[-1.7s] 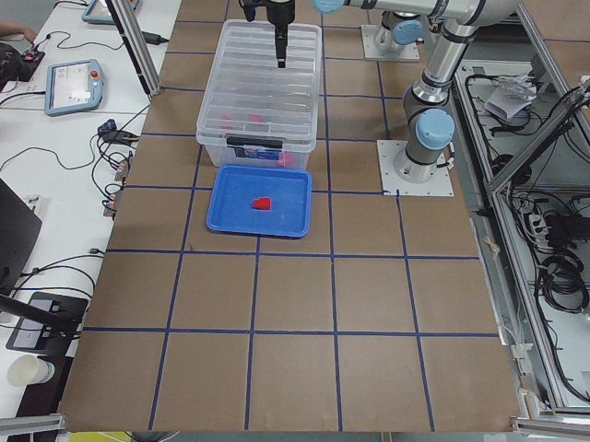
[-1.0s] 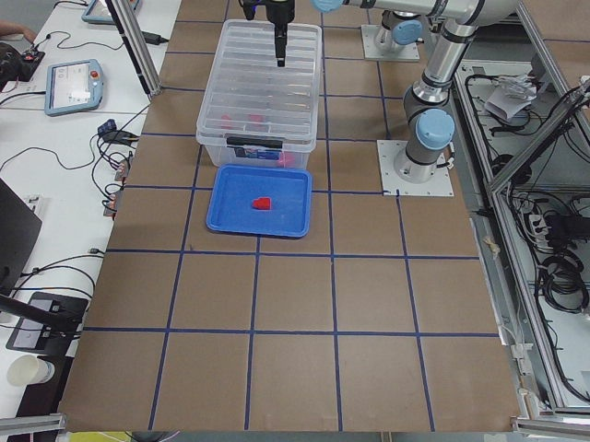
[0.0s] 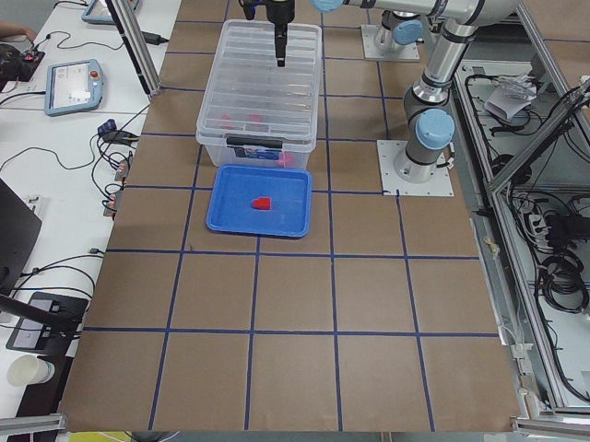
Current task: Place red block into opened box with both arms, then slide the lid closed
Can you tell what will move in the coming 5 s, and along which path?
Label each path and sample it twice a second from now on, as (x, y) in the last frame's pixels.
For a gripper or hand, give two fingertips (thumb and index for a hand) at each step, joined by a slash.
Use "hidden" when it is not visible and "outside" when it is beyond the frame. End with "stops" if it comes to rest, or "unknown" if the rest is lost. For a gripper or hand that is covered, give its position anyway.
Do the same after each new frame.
clear ribbed plastic lid: (265, 76) (265, 76) (265, 72) (267, 60) (268, 48) (269, 42) (269, 37) stops
human hand: (30, 41)/(35, 43) (30, 41)/(35, 43) (30, 41)/(35, 43) (30, 41)/(35, 43) (30, 41)/(35, 43) (30, 41)/(35, 43) (30, 41)/(35, 43) (32, 32)/(37, 34) (35, 22)/(39, 24) (37, 12)/(41, 14) (35, 21)/(40, 23)
robot's left gripper: (281, 68)/(282, 50) (281, 67)/(282, 49) (282, 68)/(282, 50) (284, 71)/(284, 53) (278, 78)/(278, 59) (278, 110)/(278, 88) (274, 168)/(275, 143) (269, 194)/(271, 170) (264, 213)/(267, 190) stops
robot's right gripper: (270, 13)/(272, 1) (271, 28)/(273, 16) (274, 29)/(275, 16) (273, 20)/(275, 5) (273, 11)/outside (275, 5)/outside outside outside outside outside outside

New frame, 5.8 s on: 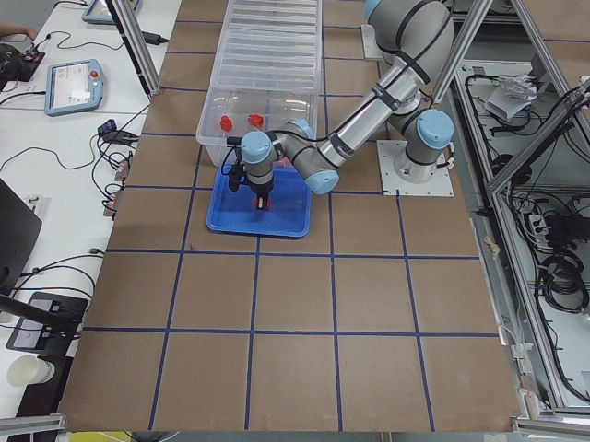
red block: (262, 203) (261, 178) (263, 136) (264, 116) (262, 120) (264, 132) (265, 138) hidden hidden hidden hidden
clear ribbed plastic lid: (269, 37) (269, 37) (269, 37) (269, 37) (269, 37) (269, 37) (269, 37) (269, 37) (269, 38) (268, 45) (268, 51)
robot's left gripper: (265, 209)/(266, 201) (260, 186)/(261, 177) (265, 132)/(265, 123) (268, 119)/(268, 111) (263, 129)/(263, 122) (267, 139)/(267, 132) (270, 145)/(270, 138) (266, 149)/(266, 142) (259, 149)/(259, 134) (264, 124)/(264, 105) (282, 88)/(281, 68)
robot's right gripper: outside outside outside outside outside outside outside outside outside (284, 0)/outside (283, 8)/outside

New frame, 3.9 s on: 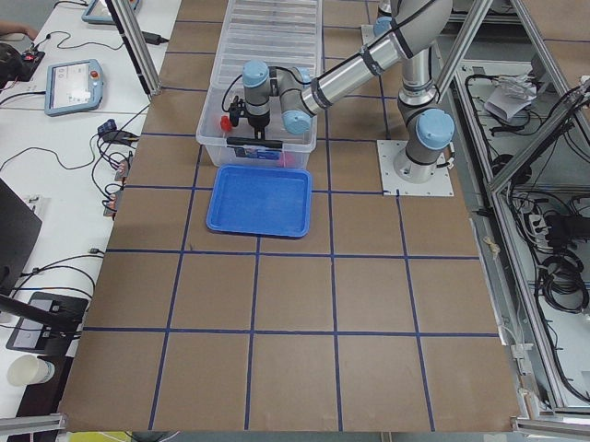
clear ribbed plastic lid: (269, 37) (269, 43) (268, 50) (267, 56) (266, 66) (265, 73) stops
human hand: (30, 41)/(35, 42) (30, 41)/(35, 42) (30, 41)/(35, 42) (30, 41)/(35, 42) (30, 41)/(35, 42) (30, 39)/(35, 41) (29, 32)/(36, 36) (28, 26)/(37, 31) outside outside outside
robot's left gripper: (260, 151)/(260, 140) (261, 133)/(261, 114) (276, 97)/(276, 77) (291, 83)/(290, 63) (276, 74)/(277, 56) (270, 68)/(271, 50) stops
robot's right gripper: outside outside (283, 5)/outside (283, 15)/(283, 3) (282, 23)/(281, 10) (282, 27)/(280, 14) (277, 17)/(276, 4) outside outside outside outside

